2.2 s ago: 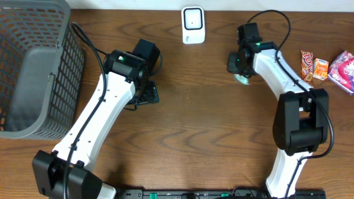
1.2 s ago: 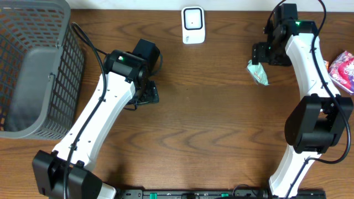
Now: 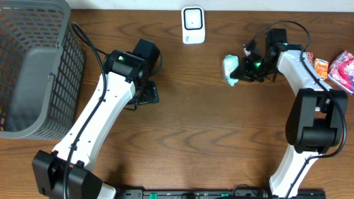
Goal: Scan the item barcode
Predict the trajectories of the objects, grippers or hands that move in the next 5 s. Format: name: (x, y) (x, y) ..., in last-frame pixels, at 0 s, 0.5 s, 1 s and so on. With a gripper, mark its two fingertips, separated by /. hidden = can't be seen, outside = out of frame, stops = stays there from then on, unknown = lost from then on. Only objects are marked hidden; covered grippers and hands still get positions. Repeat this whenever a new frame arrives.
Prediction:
mint green packet: (231, 70) (234, 84) (242, 89) (242, 89) (243, 91) (223, 56) (222, 40) (233, 36) (244, 32) (273, 47) (306, 68)
robot's right gripper: (232, 76)/(232, 76) (230, 89)/(230, 89) (251, 83)/(270, 93) (238, 82)/(255, 86) (238, 91)/(246, 91) (224, 69)/(224, 69) (197, 24)/(197, 24) (191, 19)/(191, 19) (219, 23)/(219, 23) (312, 46)/(315, 47) (315, 61)/(342, 75)

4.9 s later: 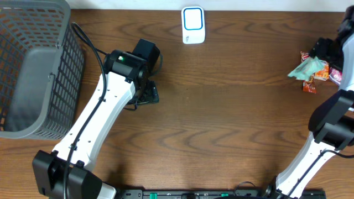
robot's right gripper: (317, 58)/(344, 72) (296, 60)/(318, 78) (274, 81)/(302, 94) (249, 142)/(278, 147) (250, 143)/(279, 146) (253, 149)/(284, 143) (254, 171)/(287, 156) (241, 156)/(269, 141) (226, 152)/(245, 134) (225, 152)/(243, 132) (225, 149)/(243, 129)

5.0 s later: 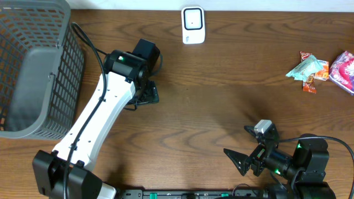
robot's right gripper: (225, 149)/(243, 129) (225, 149)/(243, 129) (225, 149)/(243, 129) (225, 147)/(244, 126) (225, 145)/(245, 123) (226, 144)/(245, 122) (229, 145)/(252, 122) (230, 140)/(255, 118) (233, 127)/(260, 111) (238, 119)/(267, 110) (245, 116)/(275, 111)

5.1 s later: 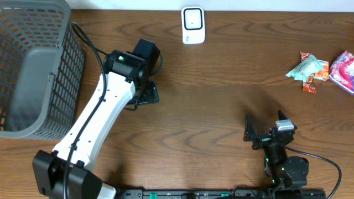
robot's left gripper: (116, 102)/(146, 100) (116, 102)/(146, 100) (116, 102)/(146, 100) (116, 102)/(146, 101) (130, 99)/(158, 95) (123, 119)/(148, 116) (114, 117)/(139, 116) (101, 115)/(126, 112) (96, 113)/(124, 113) stops

